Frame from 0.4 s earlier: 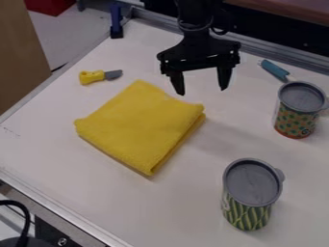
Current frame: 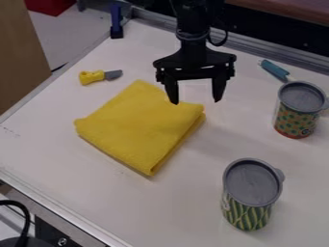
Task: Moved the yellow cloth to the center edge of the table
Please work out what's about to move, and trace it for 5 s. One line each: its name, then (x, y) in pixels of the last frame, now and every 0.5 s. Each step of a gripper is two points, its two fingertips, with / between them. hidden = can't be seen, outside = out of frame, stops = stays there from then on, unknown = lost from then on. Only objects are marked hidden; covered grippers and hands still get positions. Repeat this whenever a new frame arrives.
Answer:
yellow cloth: (141, 126) (141, 126) (141, 126) (141, 127) (142, 129) (144, 135) (150, 160) (152, 178) (148, 188) (144, 195) (143, 198)
black robot gripper: (175, 104)/(216, 101) (159, 110)/(185, 109) (142, 117)/(154, 117) (138, 124)/(144, 125) (142, 131)/(148, 132) (146, 142)/(152, 143) (152, 166)/(158, 167) (153, 185)/(159, 187) (151, 196)/(158, 197) (149, 201)/(157, 202) (147, 196)/(158, 196)

